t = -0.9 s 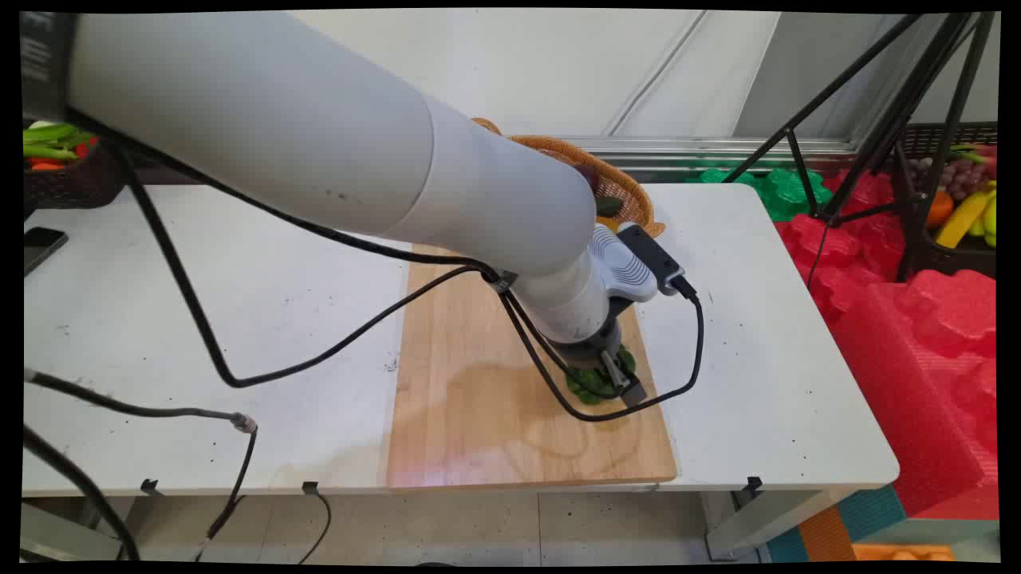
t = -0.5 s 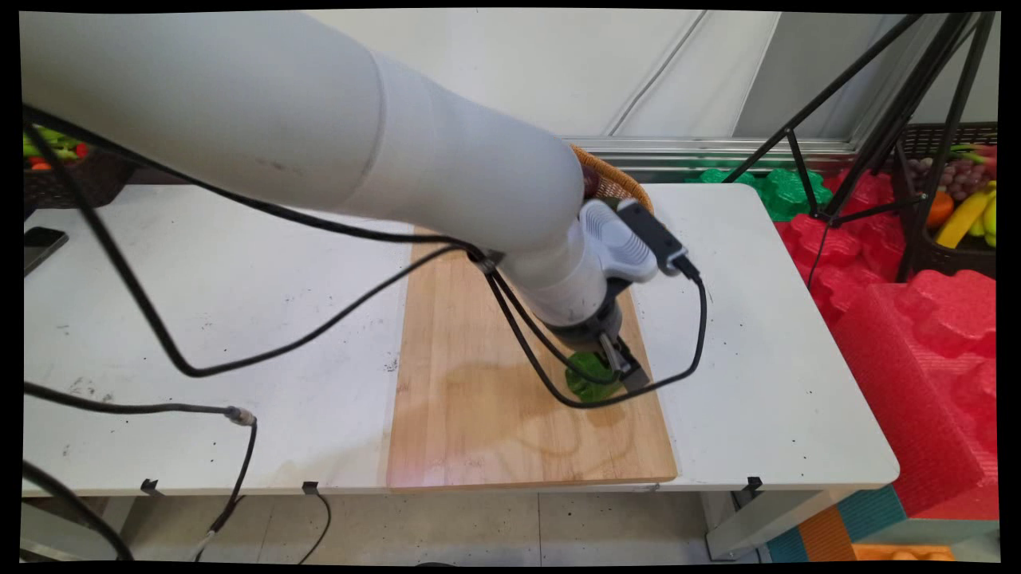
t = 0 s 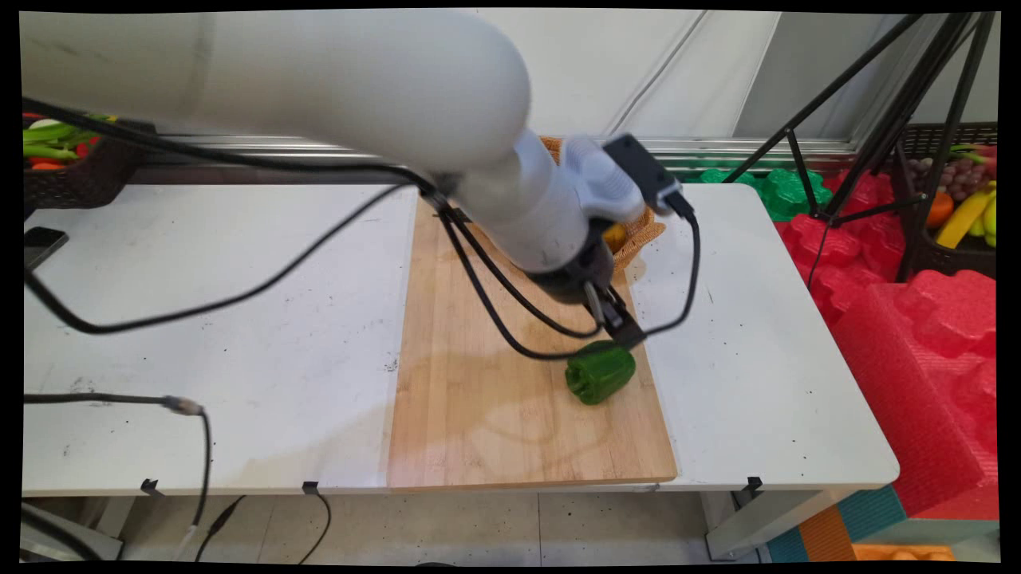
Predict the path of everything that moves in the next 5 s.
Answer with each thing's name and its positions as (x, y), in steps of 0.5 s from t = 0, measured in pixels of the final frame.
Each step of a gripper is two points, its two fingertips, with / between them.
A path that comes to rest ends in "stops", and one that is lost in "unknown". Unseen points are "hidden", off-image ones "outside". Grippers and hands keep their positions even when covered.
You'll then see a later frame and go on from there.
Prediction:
dark green cucumber: hidden (531, 214) (531, 214) (531, 214) (531, 214) (531, 214) (529, 212) (527, 211) (519, 197) (504, 174) (468, 214)
black two-finger gripper: (632, 343)/(592, 300) (605, 295)/(568, 255) (560, 234)/(526, 198) (543, 188)/(512, 156) (548, 188)/(517, 157) (546, 208)/(520, 176) (541, 214)/(521, 189) (535, 217)/(523, 199) (525, 205)/(514, 188) (509, 187)/(496, 167) (474, 229)/(462, 208)

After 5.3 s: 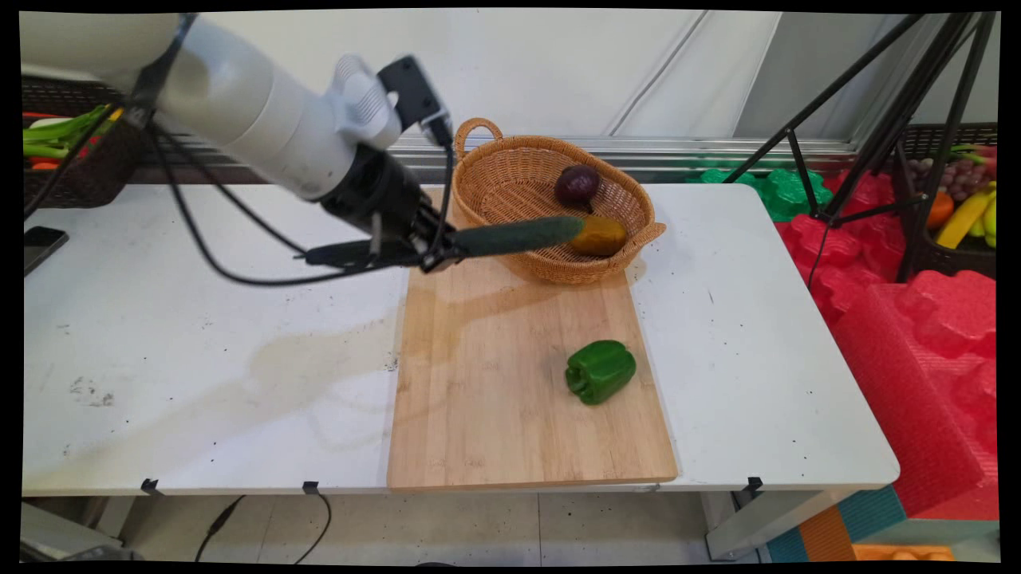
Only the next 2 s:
dark green cucumber: (447, 244) (444, 274) (473, 289) (497, 303) (509, 312)
black two-finger gripper: (453, 260)/(442, 238) (449, 290)/(440, 266) (478, 305)/(468, 282) (501, 318)/(492, 296) (510, 327)/(503, 306)

